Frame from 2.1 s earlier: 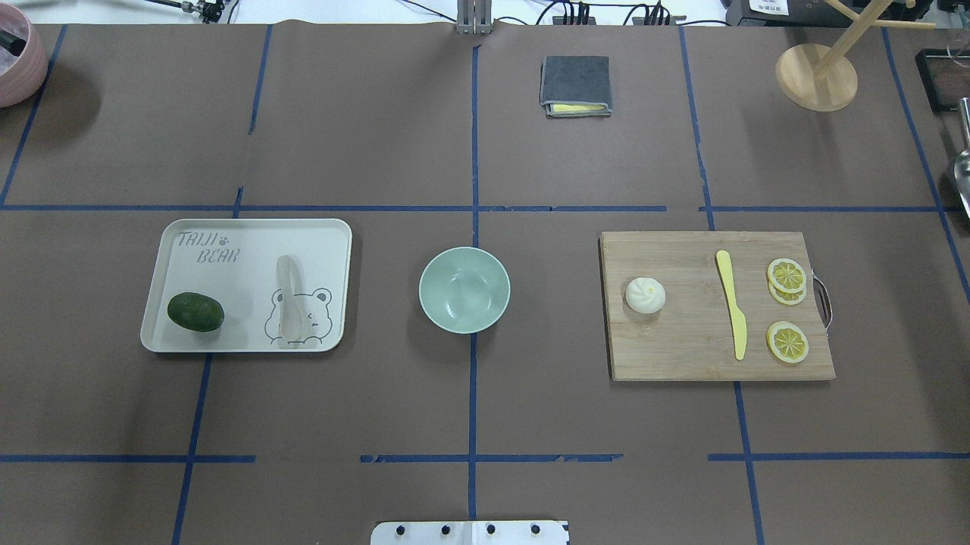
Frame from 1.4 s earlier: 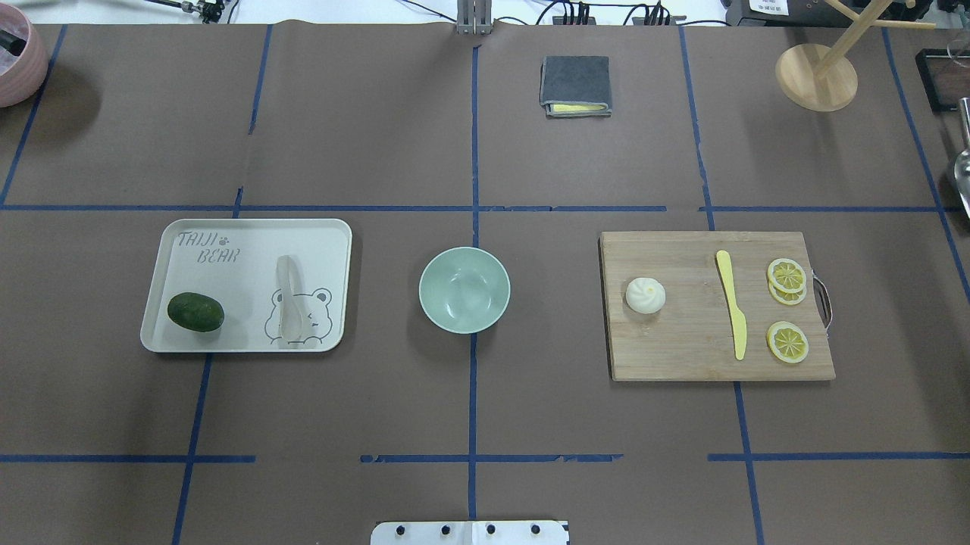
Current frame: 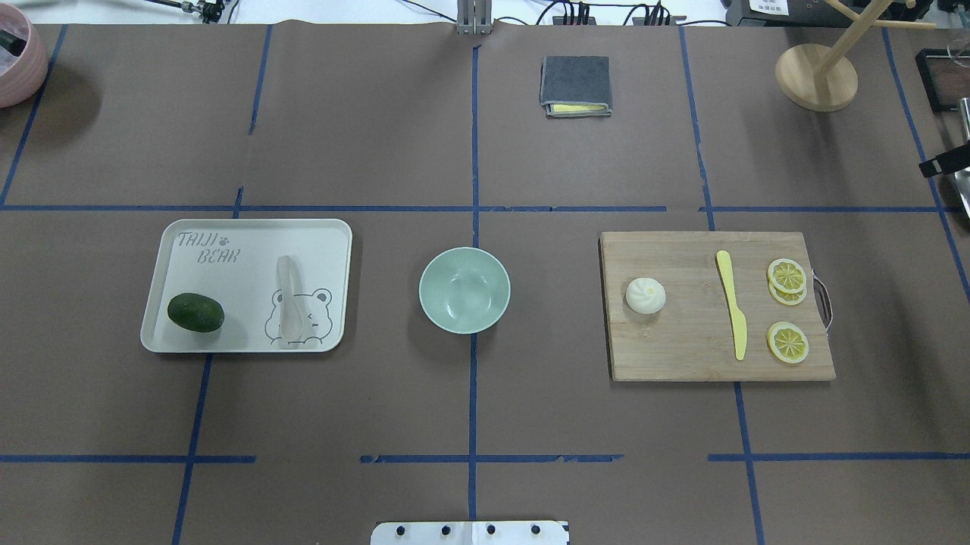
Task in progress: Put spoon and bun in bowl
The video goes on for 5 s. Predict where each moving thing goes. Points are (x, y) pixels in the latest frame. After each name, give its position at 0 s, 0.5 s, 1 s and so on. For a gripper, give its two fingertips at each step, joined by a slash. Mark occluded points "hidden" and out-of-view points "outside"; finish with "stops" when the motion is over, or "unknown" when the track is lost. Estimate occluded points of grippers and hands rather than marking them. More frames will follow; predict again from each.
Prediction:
white soup spoon: (289, 301) (289, 301) (289, 301) (289, 301) (289, 301) (289, 301) (293, 299) (299, 296) (330, 283) (396, 271) (447, 277)
robot's left gripper: outside (58, 113)/(106, 140) (167, 186)/(221, 199) (241, 241)/(294, 241) (267, 272)/(309, 269) (273, 279)/(308, 276) (273, 280)/(305, 277) (288, 277)/(298, 276) (319, 262)/(329, 259) (391, 242)/(400, 237) (429, 259)/(441, 253)
robot's right gripper: (929, 170)/outside (873, 165)/(920, 147) (865, 170)/(912, 152) (866, 172)/(912, 155) stops

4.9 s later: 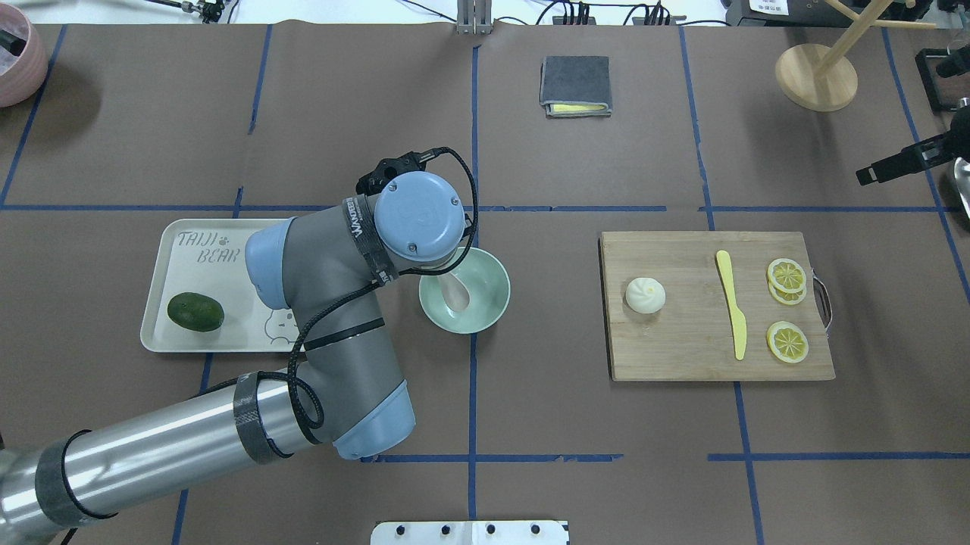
robot's left gripper: (425, 254)/(436, 249) (418, 267)/(448, 256) (345, 239)/(408, 242) (183, 138)/(246, 155) outside/(1, 106) outside outside outside outside outside outside
robot's right gripper: (863, 177)/(909, 159) (861, 177)/(906, 159) (809, 171)/(855, 154) (720, 183)/(772, 175) (624, 220)/(686, 212) (598, 246)/(660, 237) (606, 267)/(665, 256) (612, 278)/(662, 267) (624, 284)/(668, 275) (637, 288)/(653, 284) (631, 284)/(638, 283)

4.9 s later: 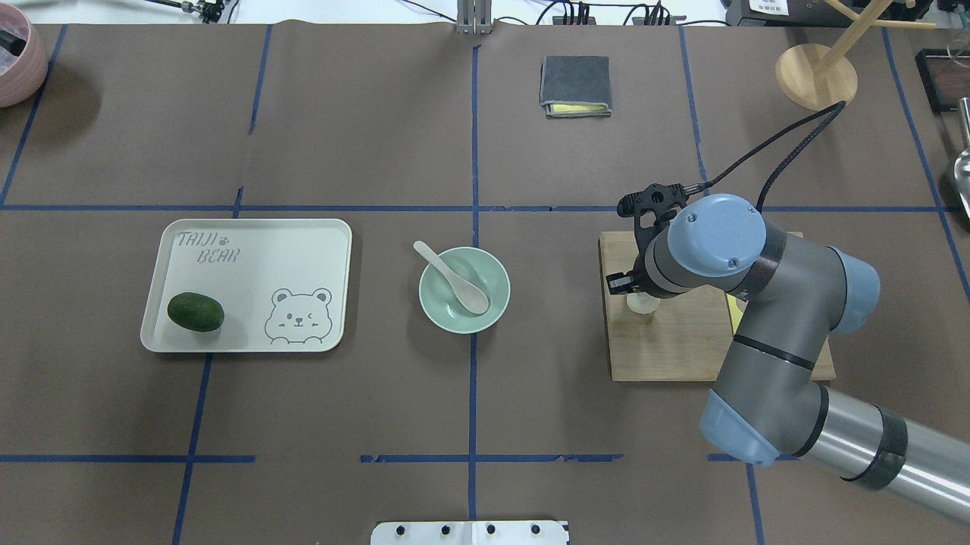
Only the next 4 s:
white steamed bun: (643, 295) (582, 285) (492, 277) (477, 288) stops
robot's right gripper: (636, 286)/(643, 284) (579, 273)/(586, 272) (489, 260)/(495, 260) (464, 266)/(498, 266) (511, 230)/(571, 221) (707, 177)/(762, 152) (935, 177)/outside outside outside

